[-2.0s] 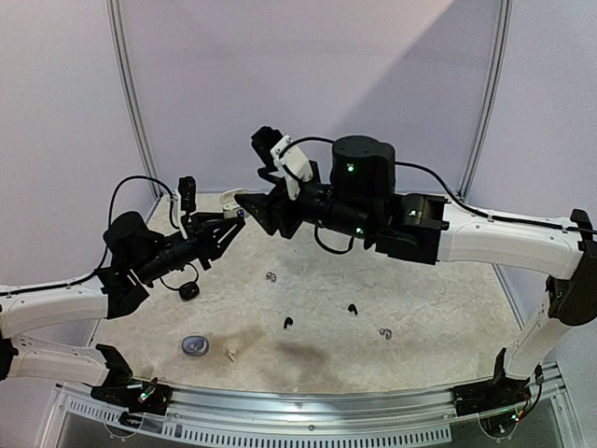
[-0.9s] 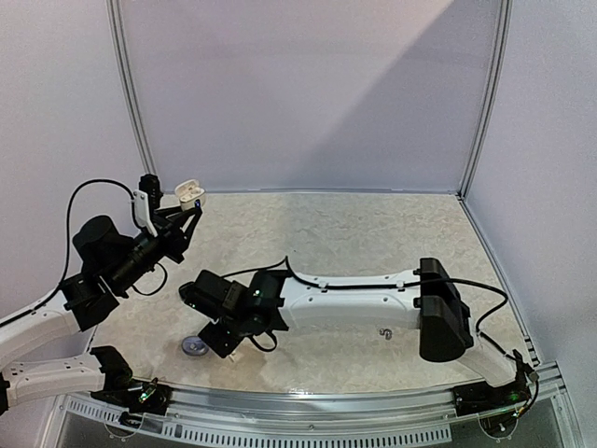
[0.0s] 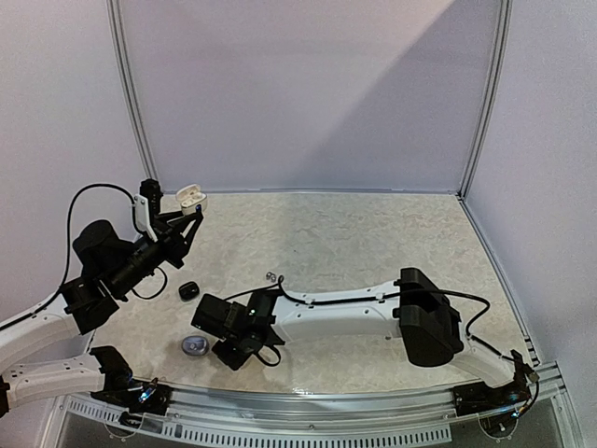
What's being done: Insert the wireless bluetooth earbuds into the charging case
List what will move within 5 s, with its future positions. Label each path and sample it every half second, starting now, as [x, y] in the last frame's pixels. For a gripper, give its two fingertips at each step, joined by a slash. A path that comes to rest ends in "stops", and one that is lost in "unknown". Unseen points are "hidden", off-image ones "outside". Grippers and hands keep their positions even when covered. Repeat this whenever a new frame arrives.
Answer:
white earbud: hidden hidden hidden [334, 363] [334, 363] [334, 363] [334, 363] [336, 362] hidden [222, 165] [195, 183]
robot's left gripper: [194, 212]/[200, 215] [195, 214]/[201, 216] [197, 214]/[203, 217] [197, 215]/[204, 218] [199, 216]/[205, 219] [201, 217]/[206, 220] [201, 217]/[207, 221] [201, 217]/[207, 221] [202, 212]/[208, 216] [200, 202]/[206, 207] [201, 202]/[207, 207]
robot's right gripper: [230, 354]/[236, 348] [274, 359]/[279, 355] [328, 361]/[338, 356] [316, 342]/[341, 334] [324, 359]/[346, 351] [328, 363]/[341, 358] [329, 364]/[341, 360] [333, 362]/[339, 360] [279, 266]/[286, 264] [206, 156]/[214, 153] [183, 177]/[190, 172]

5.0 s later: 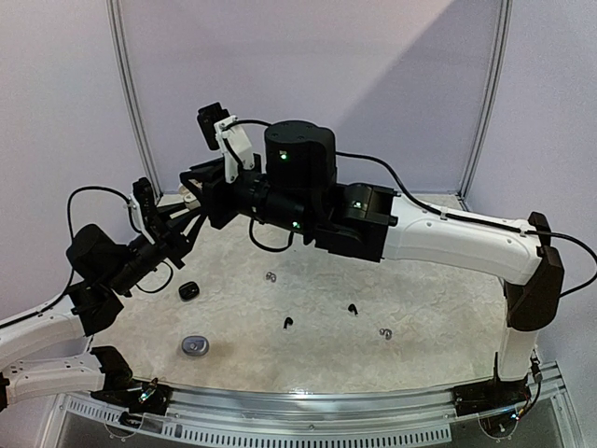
white charging case: [194, 193] [194, 194] [196, 196] [201, 196] [200, 195] [200, 195] [202, 197] [203, 199] [205, 200] [207, 202] [217, 217]
white earbud: [195, 183] [196, 184] [194, 194] [197, 200] [199, 200] [199, 203] hidden hidden hidden hidden hidden
robot's left gripper: [201, 202]/[207, 207] [202, 202]/[207, 207] [204, 203]/[209, 209] [207, 208]/[212, 213] [207, 207]/[212, 212] [206, 206]/[211, 212] [208, 208]/[213, 214] [210, 211]/[215, 216] stops
robot's right gripper: [184, 177]/[191, 173] [185, 178]/[192, 174] [185, 189]/[191, 184] [188, 195]/[194, 191] [192, 195]/[199, 191] [190, 198]/[202, 191] [191, 199]/[204, 191] [195, 201]/[207, 193] [194, 201]/[208, 193] [200, 197]/[217, 187] [201, 201]/[220, 188]

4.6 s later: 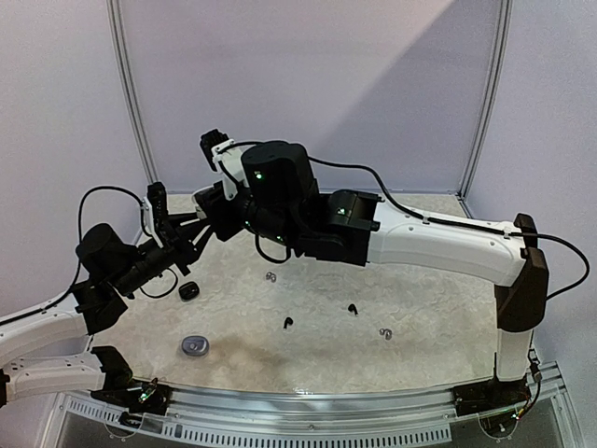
white charging case: [207, 203] [219, 219] [230, 235] [234, 235] [237, 235] [241, 234] [240, 237] [240, 239] stops
purple charging case: [195, 345] [195, 345] [195, 345] [195, 345] [195, 345] [195, 345] [195, 345] [195, 345] [195, 345] [195, 345] [201, 333]
robot's left gripper: [212, 214]/[217, 219] [213, 215]/[218, 220] [226, 234]/[230, 244] [235, 245]/[238, 255] [249, 239]/[252, 242] [239, 237]/[243, 234] [236, 250]/[244, 240] [217, 238]/[238, 221] [197, 315]/[190, 346] [196, 331]/[186, 360] [199, 341]/[193, 358]
robot's right gripper: [199, 197]/[217, 187] [204, 194]/[224, 180] [220, 184]/[244, 172] [243, 225]/[267, 215] [359, 221]/[383, 221] [358, 216]/[380, 218] [339, 212]/[361, 212] [340, 210]/[365, 209] [317, 230]/[352, 221] [300, 248]/[337, 234] [299, 248]/[338, 236]

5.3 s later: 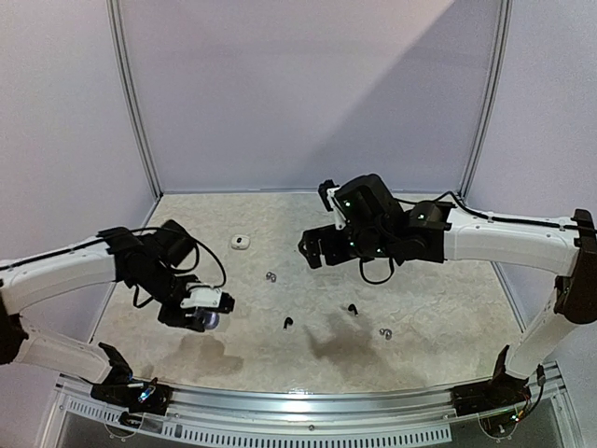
purple charging case: [206, 319] [217, 264] [221, 258] [230, 248] [243, 234] [256, 221] [256, 216] [256, 220] [255, 230] [256, 240] [259, 243]
robot's left gripper: [207, 312]/[202, 331] [218, 253]/[219, 277] [222, 248]/[223, 273] [221, 244]/[223, 269] [225, 237]/[231, 283] [251, 221]/[246, 243] [250, 220]/[248, 229] [252, 222]/[251, 232] [245, 230]/[246, 243] [246, 244]/[246, 257] [248, 249]/[249, 259]
robot's right gripper: [300, 247]/[338, 237] [229, 241]/[253, 234] [217, 255]/[233, 251] [221, 258]/[229, 257] [252, 260]/[259, 255] [266, 226]/[270, 216] [263, 224]/[266, 213] [259, 230]/[270, 208] [254, 242]/[266, 221] [254, 236]/[267, 217] [254, 231]/[269, 213]

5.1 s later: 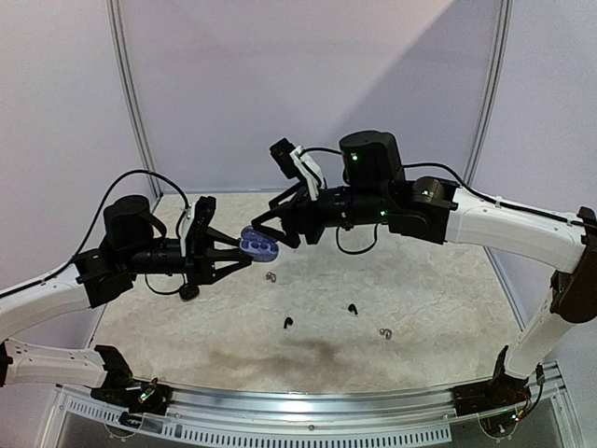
purple charging case: [259, 244] [263, 247] [266, 250] [269, 262] [269, 264] [269, 266] stops
silver-purple clip earbud: [385, 333] [385, 333] [385, 333] [385, 333] [385, 333] [383, 336] [382, 340] [388, 349] [392, 353] [386, 342] [382, 337]
robot's left gripper: [249, 249]/[250, 259] [248, 247]/[250, 255] [256, 255]/[257, 264] [259, 265]/[258, 276] [259, 267]/[258, 278] [259, 269]/[258, 279] [258, 270]/[257, 281] stops
robot's right gripper: [254, 224]/[271, 206] [294, 180]/[313, 175] [390, 281]/[407, 278] [397, 315]/[412, 312] [391, 325]/[402, 323] [383, 331]/[393, 330] [378, 338]/[388, 337] [384, 345]/[392, 344] [392, 353]/[398, 352] [384, 342]/[390, 343] [379, 335]/[388, 338]

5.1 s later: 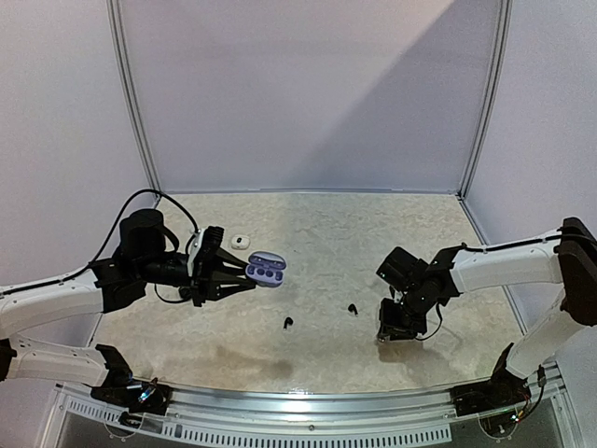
silver-purple clip earbud: [382, 337] [382, 336] [383, 338] [380, 343] [380, 343] [379, 343] [381, 344] [389, 354] [395, 355] [398, 354] [393, 340]
robot's right gripper: [379, 335]/[390, 338] [376, 307]/[383, 307] [384, 330]/[385, 330] [387, 341]/[387, 341] [385, 324]/[391, 323] [370, 322]/[373, 310] [376, 340]/[374, 329] [386, 352]/[384, 342] [393, 357]/[391, 350] [396, 353]/[395, 348] [392, 336]/[393, 333]

